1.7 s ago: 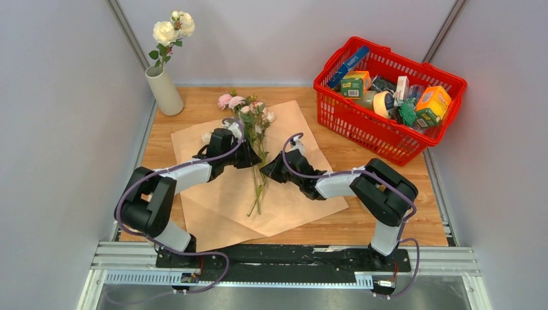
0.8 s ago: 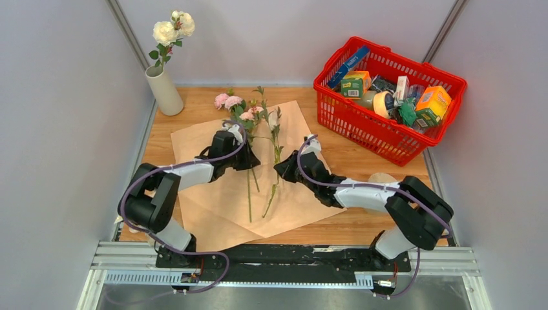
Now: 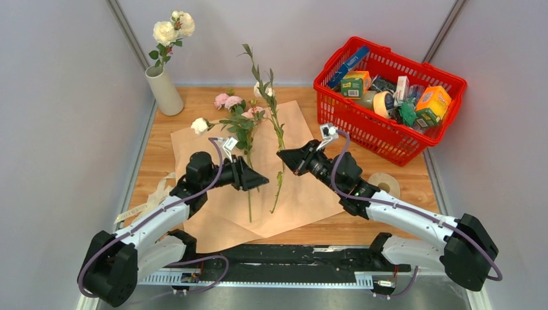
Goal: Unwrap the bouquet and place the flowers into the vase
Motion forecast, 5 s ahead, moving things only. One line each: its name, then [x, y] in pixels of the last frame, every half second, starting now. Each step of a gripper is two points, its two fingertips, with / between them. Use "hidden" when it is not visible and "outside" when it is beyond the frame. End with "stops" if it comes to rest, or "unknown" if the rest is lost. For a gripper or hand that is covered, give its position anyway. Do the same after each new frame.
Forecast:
white rose spray: [262, 118] [260, 118] [254, 120] [243, 122] [238, 117] [234, 119] [230, 123] [226, 126] [225, 126] [224, 119] [211, 104]
robot's left gripper: [263, 177]/[269, 180] [277, 183]/[280, 188] [285, 181]/[285, 181] [279, 169]/[279, 169] [277, 163]/[277, 163] [277, 161]/[278, 161] [278, 159]/[280, 162] [277, 159]/[279, 161] [274, 156]/[277, 159] [272, 154]/[272, 154] [268, 145]/[268, 145]
robot's right gripper: [278, 151]/[278, 151] [276, 154]/[276, 154] [271, 158]/[275, 157] [279, 168]/[291, 161] [273, 189]/[279, 183] [274, 187]/[274, 187] [274, 195]/[274, 195] [277, 200]/[277, 200] [278, 200]/[278, 200] [278, 200]/[278, 200] [275, 192]/[282, 184]

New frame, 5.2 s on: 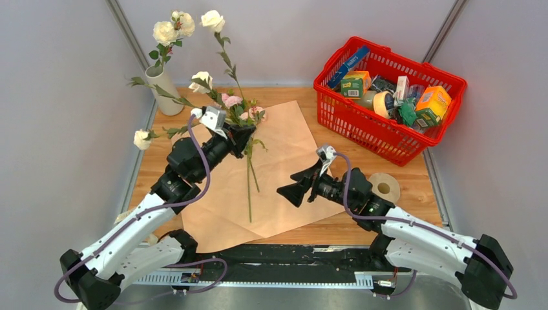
white rose spray: [197, 94] [133, 73] [117, 65] [108, 60] [105, 57] [107, 55] [112, 54] [110, 56] [112, 63] [115, 70] [116, 73]
robot's left gripper: [254, 125]/[254, 125] [185, 79]/[185, 79] [142, 51]/[142, 51] [146, 47]/[146, 47] [140, 38]/[140, 38] [145, 46]/[145, 46] [149, 57]/[149, 57] [150, 70]/[157, 67] [158, 87]/[170, 81] [175, 115]/[186, 108] [186, 132]/[197, 126]
robot's right gripper: [277, 189]/[290, 176] [287, 187]/[302, 175] [288, 185]/[304, 172] [285, 176]/[302, 164] [285, 173]/[302, 161] [286, 172]/[303, 160] [287, 171]/[304, 159] [287, 171]/[304, 159] [288, 172]/[303, 161] [289, 173]/[305, 165] [290, 173]/[307, 169]

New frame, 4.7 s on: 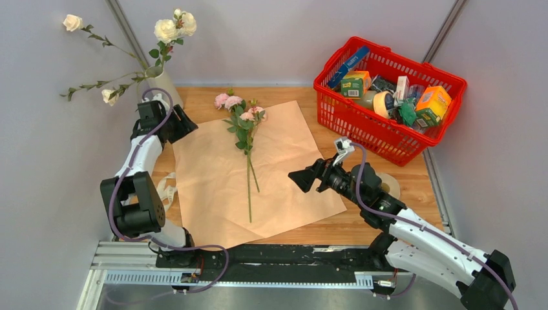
peach rose stem: [247, 140] [247, 140] [247, 140] [247, 140] [247, 140] [247, 140] [247, 140] [247, 140] [250, 139] [250, 120] [214, 67]
robot's left gripper: [185, 133]/[196, 126] [181, 121]/[193, 116] [164, 95]/[181, 92] [173, 107]/[189, 105] [228, 168]/[240, 168] [242, 150]/[251, 150] [248, 158]/[254, 158] [248, 158]/[252, 158] [250, 159]/[250, 159] [252, 150]/[252, 150] [227, 89]/[227, 89]
robot's right gripper: [289, 173]/[306, 168] [290, 174]/[306, 170] [287, 172]/[305, 171] [282, 164]/[301, 163] [280, 154]/[297, 155] [281, 161]/[298, 160] [286, 161]/[302, 158] [289, 160]/[305, 155] [291, 161]/[307, 156] [292, 162]/[310, 157] [295, 161]/[314, 156]

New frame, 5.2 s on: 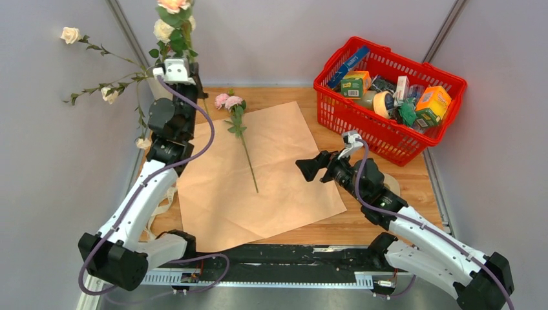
white rose spray: [116, 78] [116, 78] [116, 78] [115, 76] [112, 72] [118, 66] [128, 70] [132, 69] [132, 70] stops
peach rose stem: [180, 33] [160, 23] [147, 16] [146, 15] [150, 20] [158, 35] [162, 42] stops
robot's left gripper: [197, 63]/[197, 63] [161, 26]/[161, 26] [147, 16]/[147, 16] [139, 16]/[139, 16] [153, 38]/[153, 38] [158, 60]/[166, 59] [158, 69]/[172, 65] [168, 87]/[182, 83] [215, 154]/[226, 151] [210, 164]/[222, 163] [208, 167]/[220, 166]
robot's right gripper: [297, 161]/[317, 156] [296, 157]/[316, 152] [293, 155]/[314, 149] [295, 151]/[317, 146] [296, 151]/[317, 145] [296, 150]/[317, 144] [293, 151]/[313, 145] [285, 157]/[302, 156] [272, 157]/[281, 156] [251, 159]/[259, 158] [248, 158]/[255, 156]

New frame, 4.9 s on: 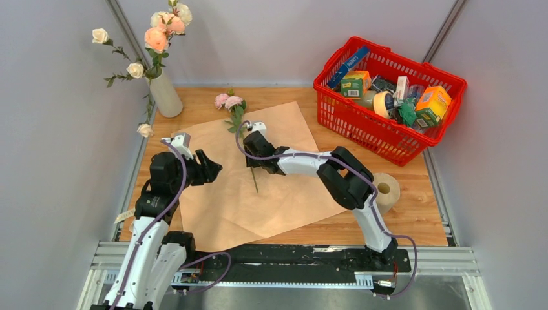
pink flower stem: [237, 127] [235, 128] [234, 130] [234, 138] [222, 136] [201, 110] [179, 85] [157, 42] [142, 20] stops
robot's left gripper: [208, 167]/[220, 166] [207, 167]/[219, 165] [207, 167]/[219, 164] [220, 158]/[229, 154] [230, 154]/[237, 150] [234, 152]/[234, 152] [203, 110]/[203, 110] [172, 60]/[172, 60] [148, 33]/[148, 33] [142, 19]/[142, 19] [149, 37]/[149, 37]
robot's right gripper: [249, 158]/[256, 157] [248, 158]/[250, 158] [247, 157]/[247, 157] [259, 171]/[259, 171] [250, 181]/[250, 181] [248, 187]/[251, 186] [254, 184]/[274, 175] [263, 181]/[283, 171] [258, 178]/[278, 167] [256, 174]/[277, 165] [257, 172]/[277, 163]

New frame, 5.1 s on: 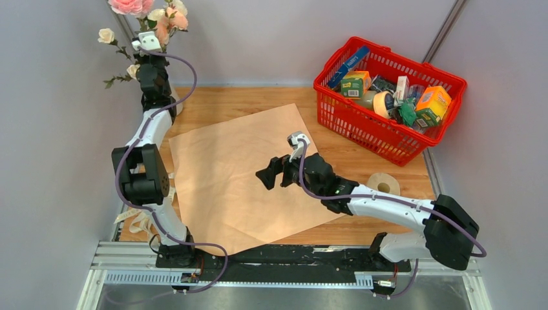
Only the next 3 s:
pink flower stem: [140, 23] [141, 32] [142, 42] [144, 51] stops
robot's left gripper: [147, 40]/[147, 40] [147, 61]/[159, 58] [147, 75]/[161, 71] [182, 105]/[195, 100] [228, 140]/[237, 142] [228, 159]/[237, 164] [227, 159]/[237, 164]
robot's right gripper: [257, 172]/[276, 163] [258, 170]/[278, 161] [262, 171]/[280, 162] [279, 174]/[300, 166] [304, 166]/[327, 159] [308, 170]/[331, 164] [309, 170]/[332, 164]

